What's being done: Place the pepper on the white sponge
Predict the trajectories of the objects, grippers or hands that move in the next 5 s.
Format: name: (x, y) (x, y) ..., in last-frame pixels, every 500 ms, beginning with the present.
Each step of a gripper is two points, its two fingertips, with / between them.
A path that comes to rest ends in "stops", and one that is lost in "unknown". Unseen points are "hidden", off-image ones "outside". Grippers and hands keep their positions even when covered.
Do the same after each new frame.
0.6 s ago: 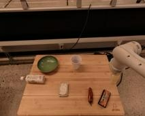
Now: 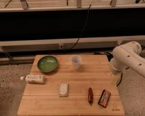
robot's right gripper: (112, 84)/(108, 68) (112, 84)/(108, 68) (112, 84)/(108, 68) (108, 87)/(102, 71) (104, 89)/(96, 74) (103, 91)/(93, 76) (100, 92)/(89, 78) (98, 93)/(86, 80) (96, 93)/(85, 81) (96, 94)/(85, 81) (97, 94)/(86, 82)

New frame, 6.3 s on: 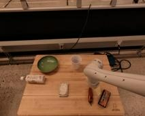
dark red pepper: (90, 96) (90, 96) (90, 96) (90, 96) (89, 95) (87, 95) (82, 93) (73, 93) (66, 92) (64, 90) (63, 89)
robot's right gripper: (98, 96)/(86, 84) (98, 96)/(87, 84) (98, 97)/(86, 85) (97, 99)/(83, 88) (93, 99)/(83, 93) (89, 97)/(87, 96) (82, 95)/(81, 94) (71, 95)/(70, 95) (64, 93)/(63, 93) (64, 92)/(61, 91) (69, 91)/(56, 88)

